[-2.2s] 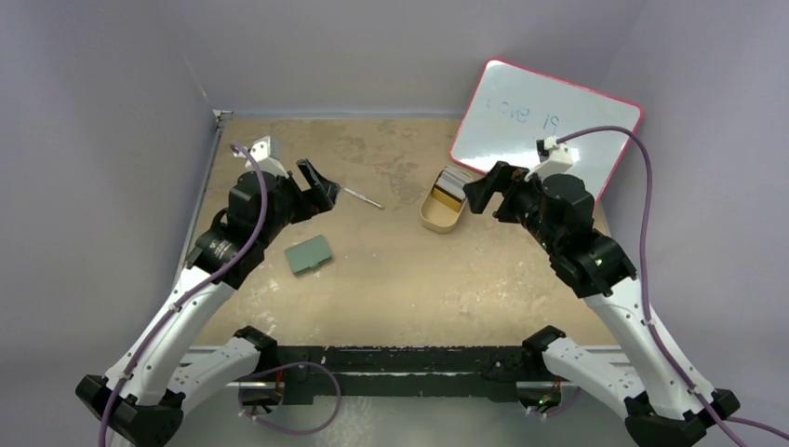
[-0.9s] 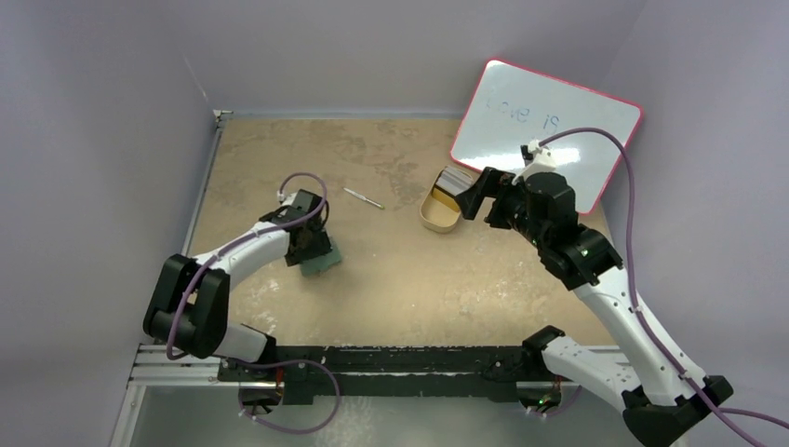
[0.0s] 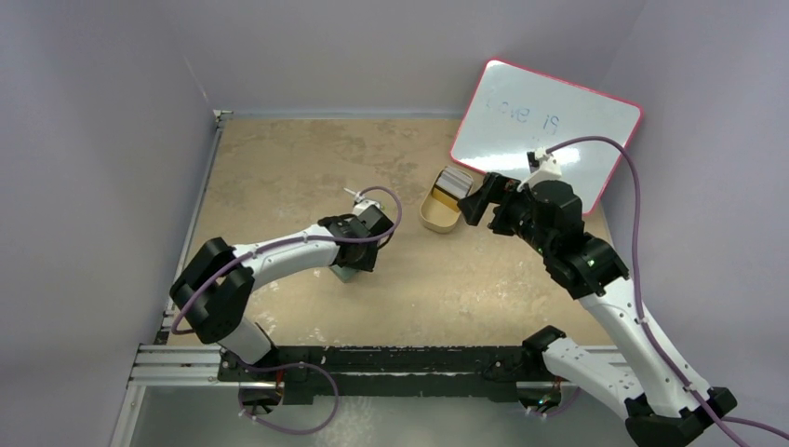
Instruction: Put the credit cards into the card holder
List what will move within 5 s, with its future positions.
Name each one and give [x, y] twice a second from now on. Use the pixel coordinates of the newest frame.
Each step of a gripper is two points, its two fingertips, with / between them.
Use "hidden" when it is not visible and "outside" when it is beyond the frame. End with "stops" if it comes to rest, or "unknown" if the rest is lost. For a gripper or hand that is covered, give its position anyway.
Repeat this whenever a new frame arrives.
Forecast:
green card holder: [349, 262] [343, 264] [336, 266] [334, 267] [333, 266] [330, 264] [401, 251] [399, 260] stops
robot's left gripper: [341, 258]/[363, 263] [338, 263]/[357, 270] [374, 253]/[375, 254] [346, 251]/[365, 253] [338, 259]/[357, 263] [334, 263]/[336, 263] [397, 239]/[399, 238] [373, 276]/[382, 274] [379, 263]/[392, 260] stops
robot's right gripper: [461, 201]/[493, 207] [463, 204]/[494, 210] [456, 204]/[486, 209] [449, 210]/[477, 215] [451, 210]/[479, 214] [451, 210]/[479, 215] [449, 212]/[476, 218] [438, 244]/[453, 247] [421, 254]/[434, 257] [404, 265]/[414, 267] [408, 262]/[408, 262]

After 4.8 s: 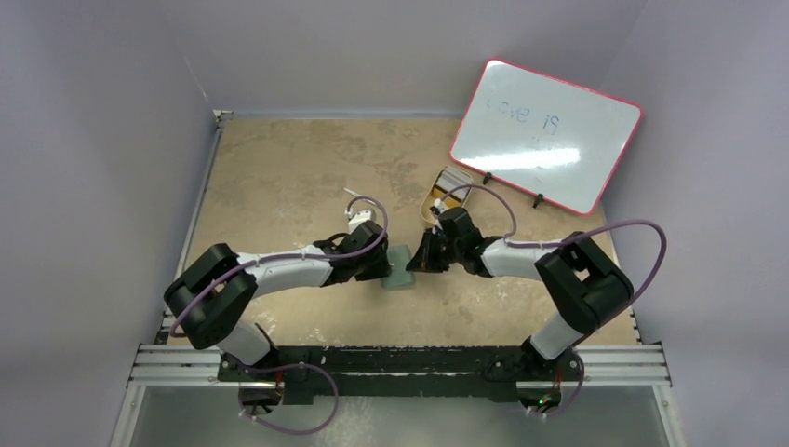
green card holder: [397, 268] [395, 262] [402, 263] [403, 265] [403, 269] [405, 268] [408, 271] [412, 277] stops
robot's left gripper: [378, 272]/[390, 270] [383, 258]/[397, 255] [387, 265]/[400, 263] [396, 264]/[398, 263] [375, 267]/[377, 267] [391, 255]/[393, 255] [393, 255]/[394, 255] [366, 272]/[368, 272] [365, 266]/[377, 263] [377, 256]/[389, 253] [373, 276]/[390, 273]
robot's right gripper: [408, 267]/[408, 267] [407, 262]/[407, 262] [410, 263]/[410, 263] [411, 263]/[411, 263] [417, 271]/[421, 272] [411, 257]/[429, 259] [409, 262]/[428, 264] [432, 275]/[438, 275] [430, 275]/[444, 276] [427, 257]/[442, 258] [434, 269]/[443, 269]

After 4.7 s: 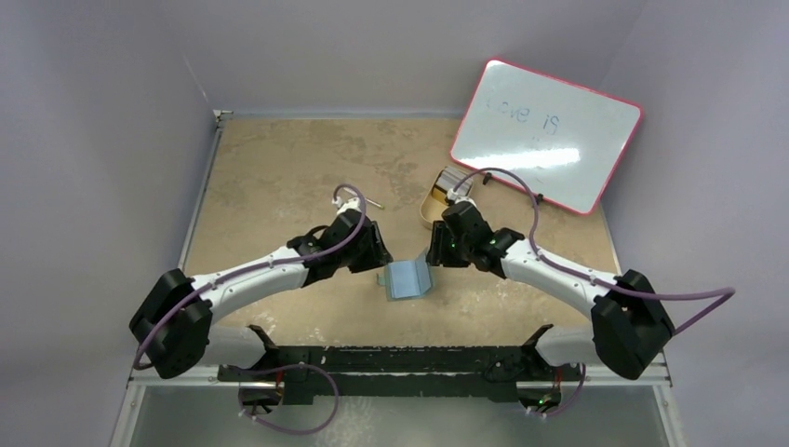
robot's left gripper: [377, 262]/[390, 258] [374, 279]/[392, 276] [386, 275]/[391, 273] [387, 273]/[403, 270] [394, 270]/[396, 270] [390, 271]/[392, 271] [385, 276]/[387, 276] stops
robot's right gripper: [428, 259]/[441, 259] [437, 272]/[444, 272] [438, 274]/[445, 274] [438, 275]/[445, 275] [434, 272]/[447, 273] [438, 200]/[455, 197] [448, 185]/[465, 175] [450, 187]/[466, 175] stops

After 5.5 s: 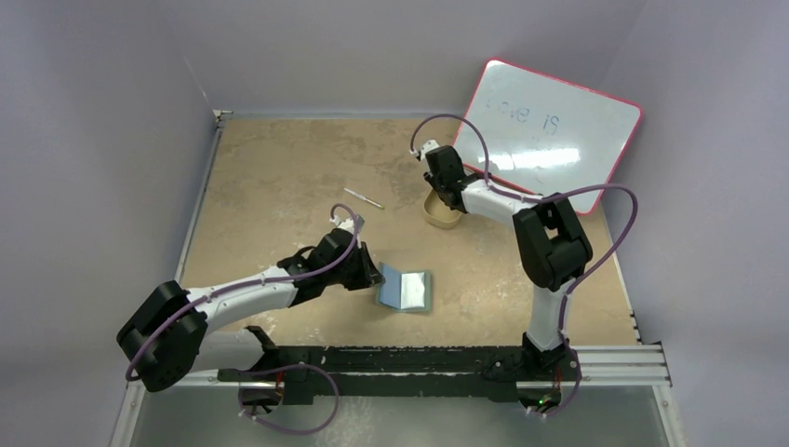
gold credit card with black stripe: hidden hidden hidden hidden hidden hidden hidden hidden [429, 227] [419, 261] [415, 270]
robot's right gripper: [454, 189]/[463, 182] [455, 189]/[463, 183] [458, 182]/[463, 179] [451, 187]/[465, 176] [456, 185]/[462, 181] [459, 183]/[460, 182] [456, 186]/[456, 186] [455, 181]/[455, 181] [435, 223]/[435, 223] [424, 256]/[424, 256] [420, 268]/[420, 268]

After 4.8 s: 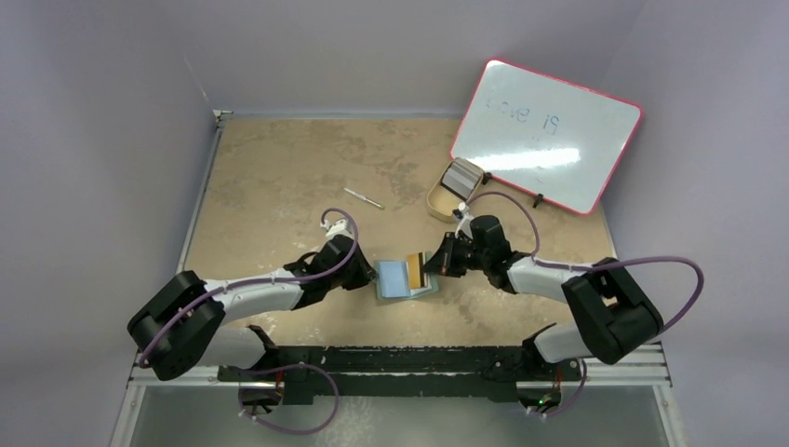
gold credit card with black stripe: [417, 270] [413, 270] [412, 272] [412, 272] [411, 274] [410, 277] [408, 277] [407, 279] [401, 280] stops
robot's right gripper: [422, 268]/[422, 268] [418, 269]/[418, 269] [417, 270]/[417, 270] [418, 268]/[418, 268] [413, 274]/[413, 274] [416, 274]/[416, 274] [413, 275]/[413, 275] [413, 279]/[413, 279] [404, 277]/[411, 279] [405, 278]/[412, 279] [398, 277]/[402, 277]

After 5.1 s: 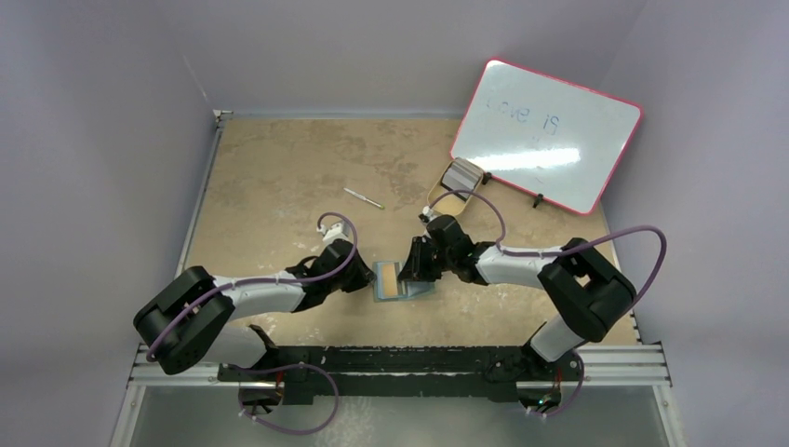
robot's left gripper: [372, 276]/[374, 275] [367, 274]/[374, 271] [378, 262]/[388, 258] [373, 278]/[383, 273] [376, 270]/[386, 266] [377, 272]/[387, 268] [379, 273]/[389, 268] [383, 272]/[393, 267] [385, 271]/[395, 266] [387, 268]/[397, 264] [403, 271]/[413, 267]

